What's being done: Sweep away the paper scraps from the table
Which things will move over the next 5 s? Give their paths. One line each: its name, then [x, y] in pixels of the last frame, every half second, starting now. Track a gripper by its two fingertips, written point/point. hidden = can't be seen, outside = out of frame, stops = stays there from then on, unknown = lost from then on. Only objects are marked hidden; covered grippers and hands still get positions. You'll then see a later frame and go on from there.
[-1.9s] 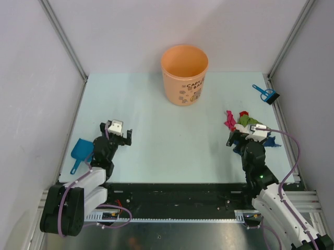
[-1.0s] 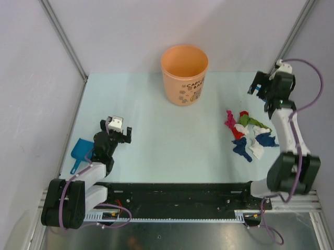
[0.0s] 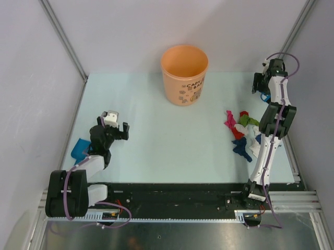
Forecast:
blue hand brush: [267, 95] hidden [271, 93] [271, 93] [271, 93] [270, 92] [249, 84] [228, 76] [204, 93] [176, 141] [170, 141]
robot's left gripper: [112, 122]/[128, 126] [112, 121]/[128, 125] [112, 122]/[128, 126] [113, 121]/[129, 125] [114, 122]/[130, 126] [117, 122]/[132, 126] [117, 122]/[133, 126] [118, 122]/[133, 127] [132, 103]/[144, 118] [160, 125]/[163, 145] [165, 140]/[165, 140]
robot's right gripper: [254, 93]/[265, 94] [256, 99]/[262, 99] [251, 81]/[261, 80] [251, 76]/[264, 69] [259, 87]/[268, 81] [266, 85]/[266, 85] [267, 72]/[268, 71] [252, 39]/[253, 39] [204, 82]/[204, 82] [173, 129]/[173, 128] [166, 131]/[167, 128]

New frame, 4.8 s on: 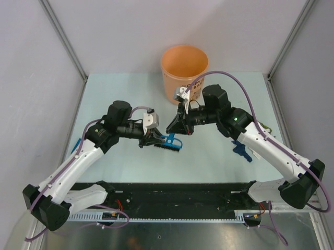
blue hand brush: [170, 141] [170, 141] [173, 140] [177, 139] [182, 142] [184, 142] [194, 135] hidden [235, 149] [216, 148] [197, 143]
blue dustpan: [81, 153] [81, 153] [81, 153] [81, 153] [83, 152] [86, 151] [90, 147] [131, 140] [164, 143] [170, 144] [170, 145]
dark blue paper scrap: [242, 149] [242, 149] hidden hidden hidden hidden hidden [242, 150] [240, 152] [217, 154] [195, 153]
robot's left gripper: [165, 138]/[165, 142] [165, 141]/[165, 141] [166, 141]/[166, 141] [122, 114]/[137, 127] [63, 158]/[83, 162] [63, 168]/[79, 172] [79, 168]/[79, 168] [116, 148]/[116, 148] [146, 151]/[146, 151] [150, 151]/[150, 151] [149, 146]/[150, 154]
robot's right gripper: [167, 130]/[167, 130] [166, 135]/[169, 125] [169, 126]/[170, 126] [178, 122]/[178, 122] [179, 124]/[179, 124] [180, 126]/[180, 126] [192, 118]/[193, 118] [235, 115]/[235, 115] [247, 125]/[248, 125] [214, 131]/[215, 131] [198, 127]/[198, 127]

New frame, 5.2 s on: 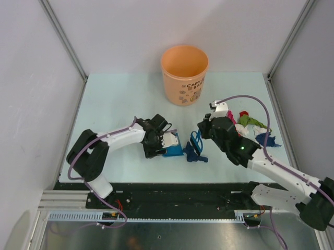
blue hand brush: [197, 141] [214, 145] [215, 157] [211, 161] [189, 148] [201, 132] [194, 134] [181, 137] [201, 120] [226, 121] [226, 128]
blue dustpan: [170, 145] [168, 145] [168, 145] [168, 148] [169, 149] [171, 146] [172, 144] [172, 143] [170, 131] [175, 97] [175, 57]
dark blue paper scrap: [194, 154] [194, 154] [194, 154] [193, 153] [182, 148] [181, 145] [181, 144] [177, 145] [173, 135] [176, 101] [171, 59]
robot's left gripper: [150, 146]/[152, 158] [145, 145]/[148, 156] [149, 150]/[149, 150] [146, 153]/[146, 153] [147, 152]/[147, 152] [151, 151]/[151, 151] [152, 150]/[152, 150] [151, 150]/[151, 150] [150, 144]/[150, 144] [152, 116]/[152, 116] [159, 74]/[159, 74]
robot's right gripper: [200, 124]/[201, 124] [218, 128]/[219, 128] [221, 141]/[221, 141] [216, 143]/[216, 143] [186, 132]/[186, 132] [205, 117]/[205, 117] [192, 120]/[192, 120] [177, 125]/[177, 124] [201, 110]/[202, 110] [236, 108]/[237, 108] [233, 116]/[234, 116]

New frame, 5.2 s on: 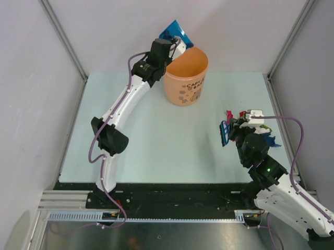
blue hand brush: [225, 132] [225, 132] hidden hidden hidden hidden hidden hidden hidden [192, 135] [224, 128]
blue dustpan: [175, 37] [167, 38] [167, 39] [166, 39] [165, 81] [163, 134] [164, 142] [165, 144] [167, 144] [171, 134] [177, 109]
red paper scrap: [235, 134] hidden hidden hidden hidden [235, 134] hidden [198, 142] [182, 143] [168, 134] [175, 107]
robot's left gripper: [154, 59]/[154, 59] [148, 54]/[148, 55] [148, 49]/[148, 49] [148, 45]/[148, 45] [143, 95]/[144, 95] [139, 144]/[139, 144] [141, 149]/[141, 149] [141, 151]/[141, 151] [145, 151]/[145, 152] [148, 149]/[148, 149] [154, 124]/[154, 124]
robot's right gripper: [232, 119]/[233, 119] [233, 119]/[233, 119] [233, 122]/[233, 122] [234, 119]/[235, 119] [234, 120]/[234, 120] [226, 121]/[226, 121] [192, 131]/[193, 131] [213, 119]/[214, 119] [186, 127]/[186, 127] [194, 120]/[194, 120] [233, 116]/[233, 116]

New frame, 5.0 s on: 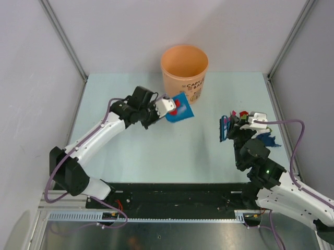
blue hand brush: [225, 128] [226, 135] [227, 136] [227, 136] hidden [232, 113] [207, 127] [194, 133] [184, 138] [184, 137] [210, 130]
blue dustpan: [177, 108] [173, 45] [170, 37] [174, 42] [168, 45] [164, 122] [162, 132] [164, 136] [166, 140] [168, 143] [174, 120]
red paper scrap: [175, 107] hidden [165, 40] hidden hidden hidden hidden hidden hidden hidden hidden
pink paper scrap: [229, 119] [229, 119] [229, 119] [229, 119] [229, 119] [229, 120] [207, 131] [188, 139] [174, 145] [165, 148] [170, 126]
robot's left gripper: [155, 121]/[155, 121] [150, 65]/[151, 66] [150, 54]/[150, 54] [152, 49]/[152, 49] [139, 58]/[139, 58] [140, 132]/[140, 132] [139, 141]/[139, 141] [139, 148]/[139, 148] [143, 151]/[143, 151] [145, 150]/[145, 150] [151, 136]/[151, 136]
robot's right gripper: [233, 116]/[233, 116] [234, 121]/[234, 121] [235, 123]/[235, 123] [234, 123]/[235, 123] [243, 107]/[243, 107] [233, 97]/[233, 97] [203, 112]/[204, 112] [199, 112]/[199, 112] [197, 123]/[197, 123] [185, 121]/[185, 121] [218, 115]/[219, 115]

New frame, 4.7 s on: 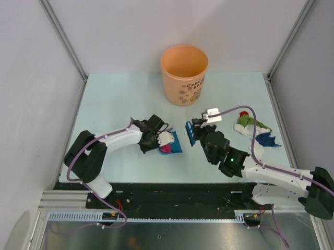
blue hand brush: [191, 133] [220, 129] [227, 134] [228, 135] hidden hidden hidden [216, 127] [197, 135] [191, 132] [220, 127]
blue dustpan: [169, 143] [176, 107] [176, 36] [175, 40] [173, 39] [167, 77] [166, 128] [166, 136] [168, 140] [170, 140] [181, 113]
pink paper scrap: [165, 147] [172, 114] hidden hidden hidden hidden hidden hidden hidden hidden hidden
white paper scrap: [242, 129] hidden hidden hidden hidden [242, 129] hidden [201, 134] [186, 135] [173, 140] [181, 117]
robot's left gripper: [146, 150]/[146, 150] [152, 119]/[152, 119] [154, 55]/[154, 55] [154, 50]/[154, 50] [150, 47]/[150, 47] [143, 92]/[143, 92] [143, 137]/[143, 138] [144, 144]/[144, 145] [147, 148]/[147, 148] [148, 147]/[149, 147] [159, 130]/[159, 130]
robot's right gripper: [194, 119]/[195, 119] [228, 116]/[228, 116] [235, 121]/[235, 121] [236, 122]/[237, 122] [242, 120]/[242, 120] [248, 117]/[249, 117] [222, 122]/[222, 122] [210, 119]/[210, 118] [202, 122]/[202, 122] [183, 120]/[183, 120] [226, 111]/[227, 111]

